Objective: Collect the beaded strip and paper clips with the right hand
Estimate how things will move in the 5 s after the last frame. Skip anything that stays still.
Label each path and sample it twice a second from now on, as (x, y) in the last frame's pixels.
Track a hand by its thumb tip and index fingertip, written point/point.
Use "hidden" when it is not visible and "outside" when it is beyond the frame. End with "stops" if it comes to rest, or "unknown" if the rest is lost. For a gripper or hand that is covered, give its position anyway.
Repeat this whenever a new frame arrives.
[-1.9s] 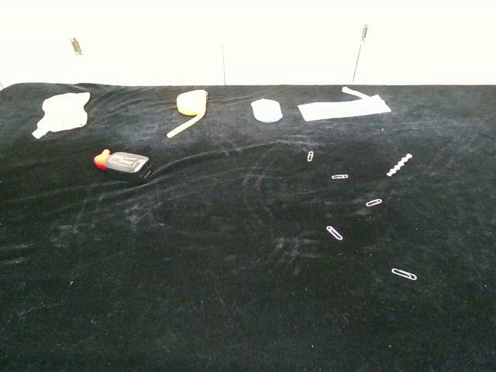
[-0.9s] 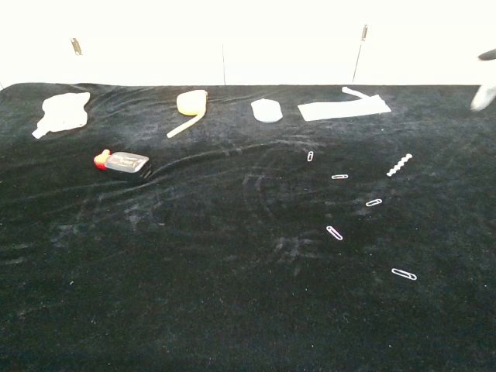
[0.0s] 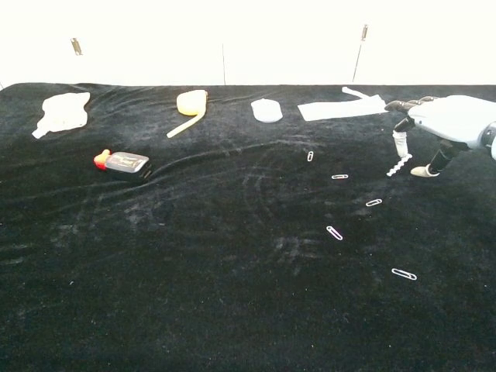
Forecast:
silver beaded strip: (399, 165) (399, 165) (399, 165) (399, 165) (399, 163) (397, 158) (394, 153) (391, 145) (358, 143) (325, 143) (317, 147)
right robot hand: (412, 171)/(403, 156) (400, 172)/(393, 162) (395, 176)/(389, 167) (392, 177)/(386, 170) (392, 174)/(389, 168) (393, 166)/(390, 160) (393, 158)/(391, 152) (392, 149)/(390, 144) (361, 144)/(359, 139) (327, 144)/(325, 139) (319, 148)/(317, 143)

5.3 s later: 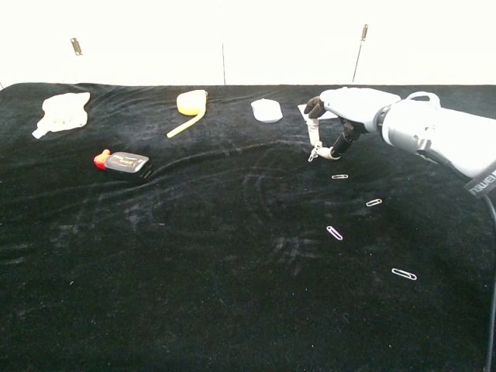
silver beaded strip: (316, 150) (341, 153) (348, 166) (349, 169) (370, 180) (380, 195) (382, 194) (387, 188) (458, 160) hidden hidden
metal paper clip: (312, 156) (332, 160) (341, 172) (340, 174) (355, 184) (365, 199) (367, 196) (371, 189) (437, 160) hidden hidden
metal paper clip: (339, 177) (339, 177) (339, 176) (342, 176) (358, 187) (368, 201) (370, 200) (374, 193) (439, 164) hidden hidden
metal paper clip: (374, 202) (374, 202) (374, 202) (374, 202) (374, 202) (374, 202) (376, 200) (380, 195) (446, 168) hidden hidden
right robot hand: (319, 151)/(316, 146) (345, 154)/(343, 148) (352, 167)/(350, 161) (354, 170)/(352, 164) (376, 181)/(373, 174) (386, 197)/(383, 189) (388, 196)/(385, 188) (394, 191)/(391, 182) (465, 164)/(465, 155) outside outside

